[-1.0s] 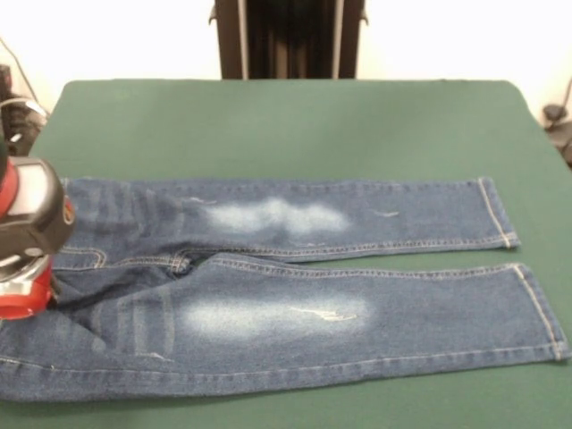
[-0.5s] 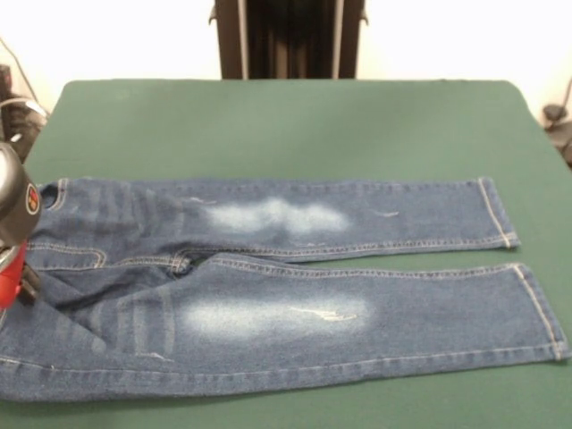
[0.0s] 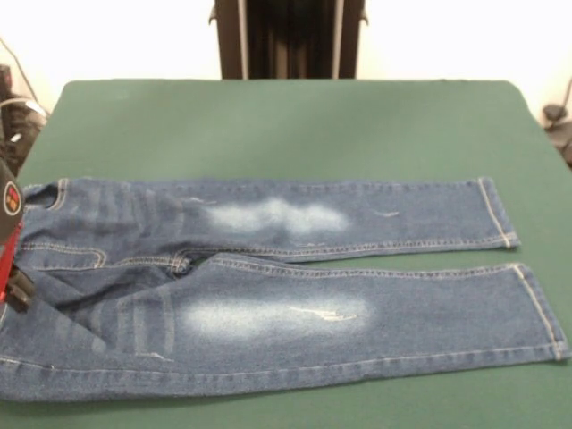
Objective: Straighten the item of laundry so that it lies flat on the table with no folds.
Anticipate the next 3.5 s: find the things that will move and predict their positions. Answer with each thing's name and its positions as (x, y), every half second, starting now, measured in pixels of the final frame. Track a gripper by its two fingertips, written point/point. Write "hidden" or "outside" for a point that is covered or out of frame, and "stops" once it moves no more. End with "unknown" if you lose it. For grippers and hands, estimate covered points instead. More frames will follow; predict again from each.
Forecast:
gripper: (23, 304)/(23, 304) (19, 328)/(19, 328) (12, 350)/(12, 350) outside outside stops

